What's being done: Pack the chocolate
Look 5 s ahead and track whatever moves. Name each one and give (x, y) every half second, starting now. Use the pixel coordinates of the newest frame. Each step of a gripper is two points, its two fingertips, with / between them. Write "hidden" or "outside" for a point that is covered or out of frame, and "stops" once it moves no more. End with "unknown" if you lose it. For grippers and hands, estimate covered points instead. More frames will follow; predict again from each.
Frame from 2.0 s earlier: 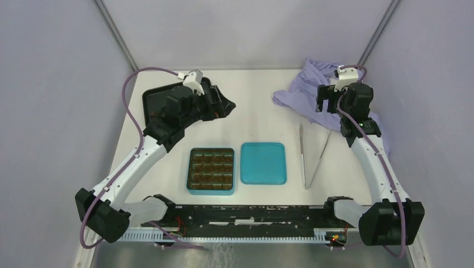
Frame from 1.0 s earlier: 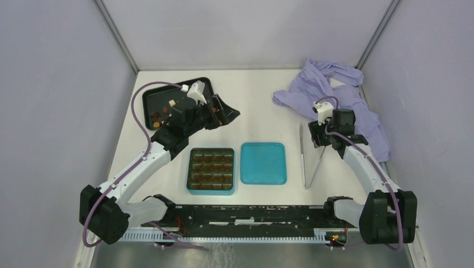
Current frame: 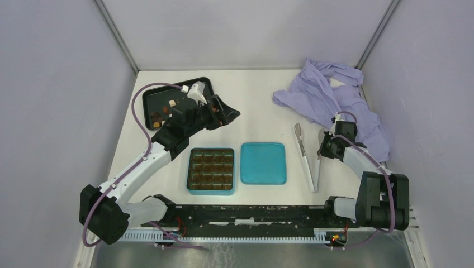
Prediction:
metal tongs with white handle: (311, 156) (300, 139) (299, 109) (295, 109) (293, 110) (293, 104) (294, 89) (290, 88) (287, 87) stops
robot's left gripper: (225, 117)/(239, 112) (238, 109)/(248, 109) (259, 106)/(265, 112) (286, 107)/(290, 114) (297, 115)/(297, 115) (286, 109)/(291, 115) (273, 104)/(281, 115) (285, 109)/(291, 119) (295, 105)/(299, 113) (293, 99)/(297, 104) (295, 99)/(297, 103)
robot's right gripper: (320, 152)/(320, 152) (304, 136)/(304, 136) (297, 101)/(297, 101) (290, 100)/(290, 100) (286, 103)/(286, 103) (286, 99)/(286, 99) (289, 79)/(289, 79) (284, 81)/(284, 81) stops

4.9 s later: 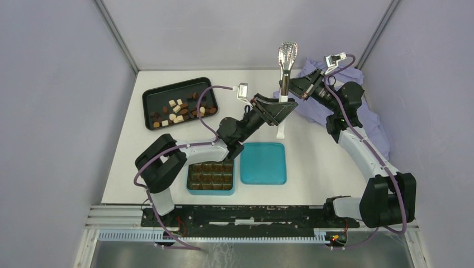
metal tongs with white handle: (284, 89) (284, 89) (284, 89) (284, 89) (285, 89) (285, 87) (285, 87) (285, 87) (279, 86) (268, 85) (262, 87)
robot's left gripper: (295, 99)/(297, 103) (295, 100)/(296, 103) (295, 99)/(296, 103) (294, 99)/(295, 103) (290, 96)/(291, 101) (290, 97)/(291, 101) (290, 96)/(292, 101) (291, 97)/(292, 100) (286, 97)/(287, 100) (272, 94)/(274, 95) (262, 101)/(266, 99)
robot's right gripper: (280, 81)/(280, 81) (280, 81)/(280, 81) (280, 81)/(280, 81) (280, 81)/(280, 81) (280, 80)/(280, 80) (281, 78)/(281, 78) (281, 78)/(281, 78) (281, 79)/(281, 79) (283, 78)/(284, 80) (298, 74)/(300, 74) (296, 87)/(302, 84)

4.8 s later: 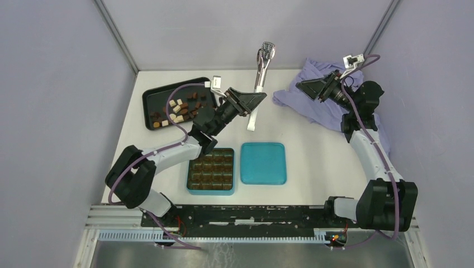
metal tongs with white handle: (259, 85) (266, 91) (274, 97) (278, 95) (280, 96) (281, 95) (283, 95) (284, 94) (275, 94) (268, 96) (279, 102)
robot's left gripper: (263, 95)/(266, 94) (265, 106)/(267, 102) (276, 108)/(277, 105) (280, 107)/(280, 104) (282, 108)/(282, 105) (282, 106)/(283, 102) (284, 106)/(285, 101) (285, 106)/(286, 103) (277, 102)/(277, 100) (269, 105)/(271, 101) (279, 111)/(281, 107)
robot's right gripper: (297, 83)/(302, 81) (293, 95)/(299, 92) (278, 98)/(280, 100) (281, 90)/(281, 91) (281, 89)/(281, 90) (281, 87)/(281, 87) (282, 88)/(282, 88) (283, 87)/(282, 88) (293, 89)/(294, 88) (296, 96)/(300, 94) (284, 98)/(286, 100)

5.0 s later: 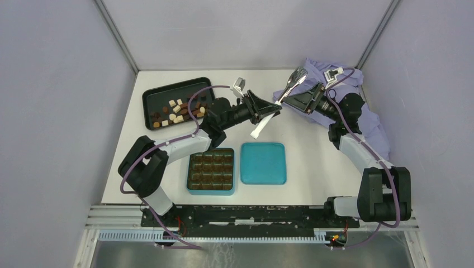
metal tongs with white handle: (278, 102) (282, 104) (284, 105) (284, 104) (284, 103) (281, 100) (266, 95) (237, 96) (209, 99) (186, 100) (176, 100)
robot's left gripper: (280, 111)/(282, 108) (285, 112)/(286, 109) (286, 113)/(287, 108) (286, 114)/(288, 110) (287, 111)/(287, 110) (283, 110)/(283, 108) (271, 103)/(272, 101) (239, 100)/(241, 97) (209, 108)/(213, 104) (188, 106)/(192, 102) (178, 107)/(183, 103)
robot's right gripper: (283, 98)/(285, 100) (282, 94)/(281, 96) (282, 96)/(281, 98) (282, 95)/(281, 99) (282, 94)/(281, 100) (291, 95)/(291, 97) (299, 104)/(303, 100) (297, 113)/(307, 108) (294, 121)/(304, 116) (285, 126)/(295, 119) (284, 127)/(294, 120)

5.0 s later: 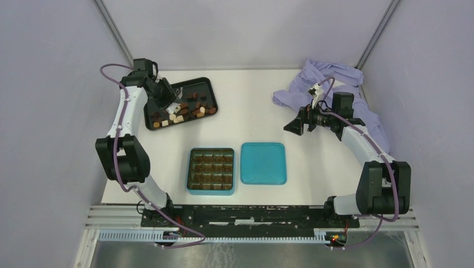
metal tongs with white handle: (176, 100) (180, 100) (186, 98) (189, 99) (190, 99) (190, 100) (191, 100) (189, 96) (188, 99) (186, 117) (183, 130)
robot's left gripper: (178, 107)/(182, 103) (184, 105)/(188, 102) (189, 102)/(193, 100) (189, 104)/(194, 103) (190, 104)/(195, 103) (191, 106)/(196, 104) (191, 104)/(196, 103) (191, 102)/(195, 100) (189, 104)/(194, 103) (189, 130)/(194, 129) (183, 136)/(188, 135)
robot's right gripper: (284, 128)/(294, 120) (281, 130)/(290, 122) (281, 130)/(290, 122) (281, 130)/(290, 123) (280, 130)/(290, 123) (280, 130)/(290, 123) (280, 130)/(290, 123) (280, 130)/(290, 122) (278, 134)/(286, 125) (254, 157)/(256, 138) (229, 161)/(228, 145)

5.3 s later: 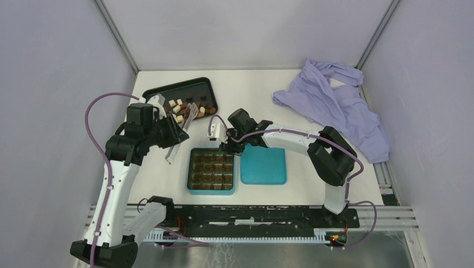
metal tongs with white handle: (182, 133) (185, 134) (191, 136) (196, 140) (198, 135) (200, 134) (201, 134) (200, 133) (200, 132) (200, 125) (201, 115)
teal chocolate box with compartments: (211, 171) (217, 161) (222, 146) stops
robot's left gripper: (183, 137)/(188, 136) (185, 141)/(190, 139) (191, 143)/(196, 142) (197, 145)/(202, 143) (198, 139)/(203, 138) (200, 139)/(205, 138) (201, 139)/(206, 138) (199, 137)/(205, 136) (199, 137)/(204, 136) (199, 137)/(205, 136) (200, 121)/(206, 120)
robot's right gripper: (228, 153)/(229, 143) (232, 140)/(232, 137) (241, 122)/(243, 119) (240, 123)/(246, 106) (256, 138)/(261, 122) (257, 135)/(263, 120) stops

